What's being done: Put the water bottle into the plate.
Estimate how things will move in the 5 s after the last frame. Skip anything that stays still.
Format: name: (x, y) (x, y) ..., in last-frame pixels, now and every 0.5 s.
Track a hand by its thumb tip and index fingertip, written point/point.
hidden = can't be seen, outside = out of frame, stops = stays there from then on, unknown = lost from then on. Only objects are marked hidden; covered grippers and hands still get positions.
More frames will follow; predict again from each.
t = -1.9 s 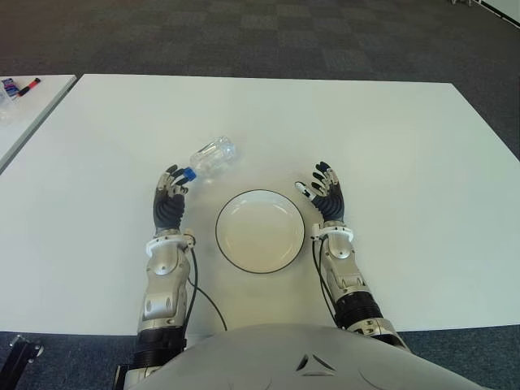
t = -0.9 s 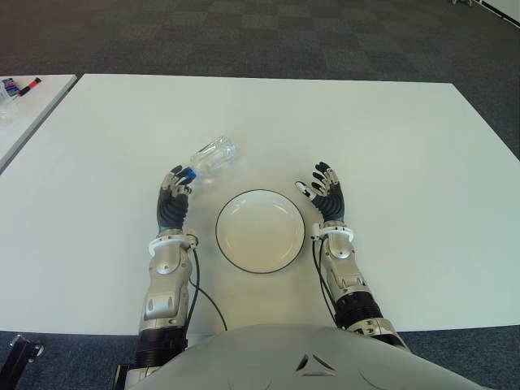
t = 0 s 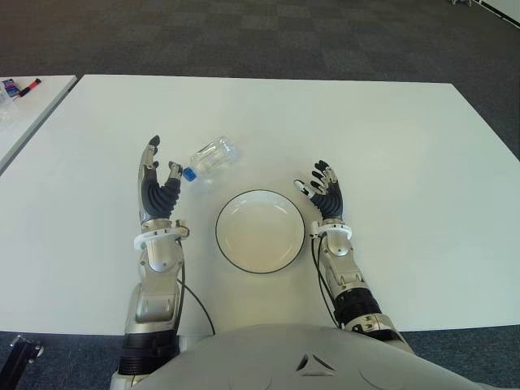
left robot hand: (173, 164)/(156, 138) (172, 158)/(155, 129) (172, 152)/(155, 121) (184, 153)/(168, 118) (205, 158)/(191, 118) (209, 159)/(198, 119) (208, 158)/(200, 120) (208, 158)/(203, 120) (206, 154)/(202, 119) (204, 146)/(200, 115) (207, 144)/(201, 114)

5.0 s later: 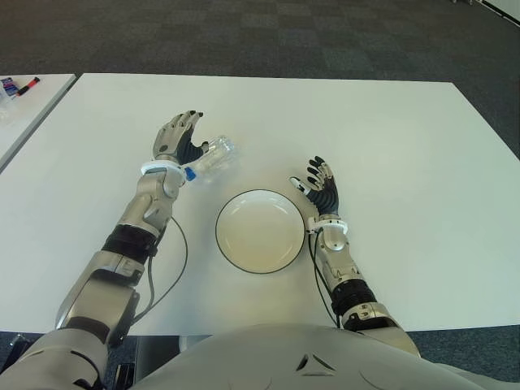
left robot hand: (207, 144)/(201, 114) (208, 145)/(204, 117) (211, 147)/(208, 120) (215, 149)/(213, 122) (217, 149)/(214, 123) (218, 149)/(216, 124) (219, 150)/(217, 125) (221, 156)/(218, 131) (222, 161)/(219, 137) (225, 162)/(223, 138) (228, 163)/(227, 139)

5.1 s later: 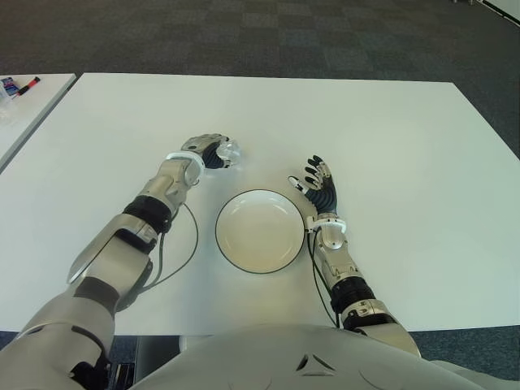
clear plastic water bottle with blue cap: (214, 156) (213, 157) (213, 156) (212, 155) (210, 154) (206, 152) stops
left robot hand: (228, 163)/(227, 139) (229, 164)/(228, 141) (229, 164)/(227, 142) (229, 163)/(226, 141) (225, 162)/(225, 141) (220, 160)/(221, 139) stops
right robot hand: (290, 178)/(315, 157) (290, 178)/(314, 156) (292, 176)/(316, 156) (296, 174)/(320, 155) (302, 172)/(327, 155) (307, 172)/(332, 157) (309, 171)/(334, 157) (311, 170)/(337, 154) (312, 169)/(338, 153) stops

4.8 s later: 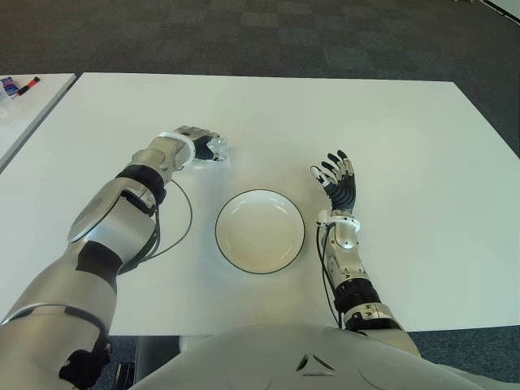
clear plastic water bottle with blue cap: (203, 149) (207, 152) (208, 153) (209, 153) (209, 153) (209, 153) (209, 153) (211, 151) (219, 135) (224, 123) (228, 117)
left robot hand: (222, 158)/(219, 136) (224, 157)/(219, 136) (225, 156)/(220, 136) (225, 155)/(220, 136) (224, 154)/(219, 136) (223, 154)/(219, 136) (224, 154)/(219, 136) (226, 152)/(221, 133) (233, 135)/(229, 115) (235, 123)/(233, 102) (237, 115)/(237, 94)

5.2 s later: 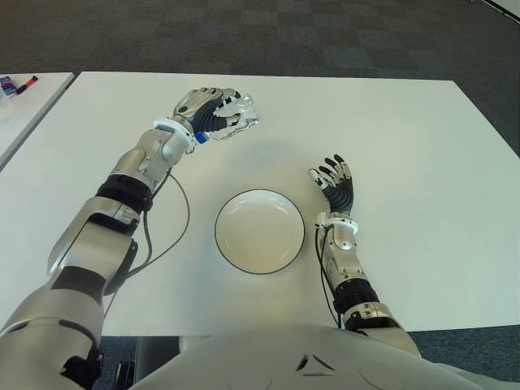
clear plastic water bottle with blue cap: (230, 119) (242, 132) (258, 155) (268, 153) (272, 149) stops
left robot hand: (239, 116)/(240, 96) (239, 120)/(246, 102) (237, 127)/(252, 115) (238, 129)/(252, 119) (240, 130)/(252, 125) (240, 132)/(250, 128) (238, 135)/(247, 133) (232, 140)/(243, 138) (227, 141)/(239, 139) (226, 139)/(237, 134) (230, 132)/(241, 113)

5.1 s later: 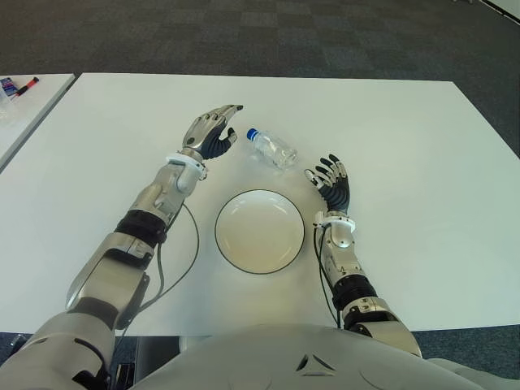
left robot hand: (232, 130)/(242, 107) (234, 135)/(246, 114) (234, 136)/(246, 116) (236, 134)/(250, 116) (242, 131)/(258, 116) (246, 130)/(263, 116) (245, 132)/(262, 119) (256, 134)/(272, 119) (264, 136)/(277, 120) (261, 139)/(274, 121) (261, 136)/(273, 119)

